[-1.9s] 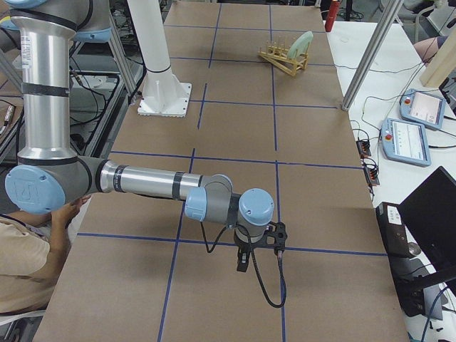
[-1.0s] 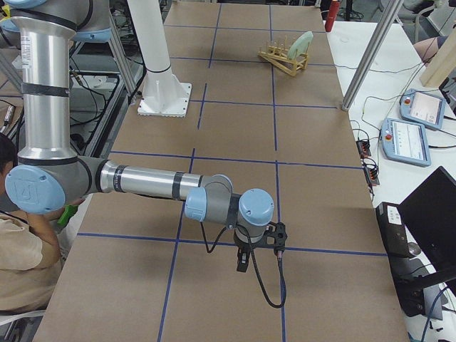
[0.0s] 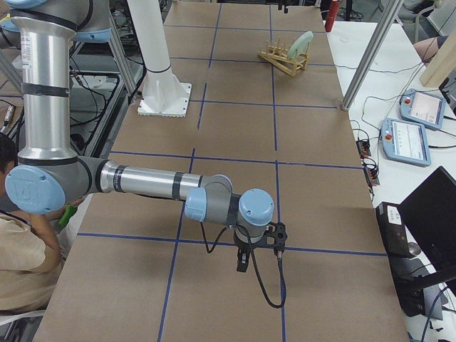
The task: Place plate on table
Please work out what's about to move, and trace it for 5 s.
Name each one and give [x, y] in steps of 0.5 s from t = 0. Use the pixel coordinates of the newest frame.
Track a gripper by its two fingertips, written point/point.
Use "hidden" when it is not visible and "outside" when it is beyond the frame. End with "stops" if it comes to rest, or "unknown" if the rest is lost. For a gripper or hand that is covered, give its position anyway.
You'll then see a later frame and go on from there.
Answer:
right gripper: [279, 10]/[286, 14] [287, 18]/[295, 21] [294, 26]/[303, 28] [299, 29]/[310, 27] [305, 32]/[316, 26] [305, 33]/[314, 30] [306, 35]/[311, 33] [306, 35]/[311, 34] [308, 34]/[311, 33] [309, 34]/[311, 33] [308, 31]/[310, 30]

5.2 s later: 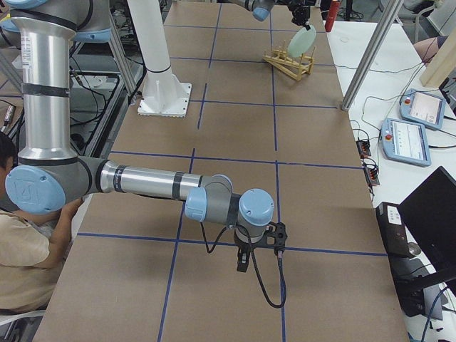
pale green plate: [301, 41] [277, 50] [253, 59] [242, 68] [237, 76] [238, 78] stops
right gripper: [308, 30]/[310, 28] [286, 43]/[287, 40] [265, 56]/[265, 53] [254, 73]/[254, 70] [246, 83]/[246, 80] [256, 77]/[258, 74] [268, 70]/[270, 68] outside outside outside outside

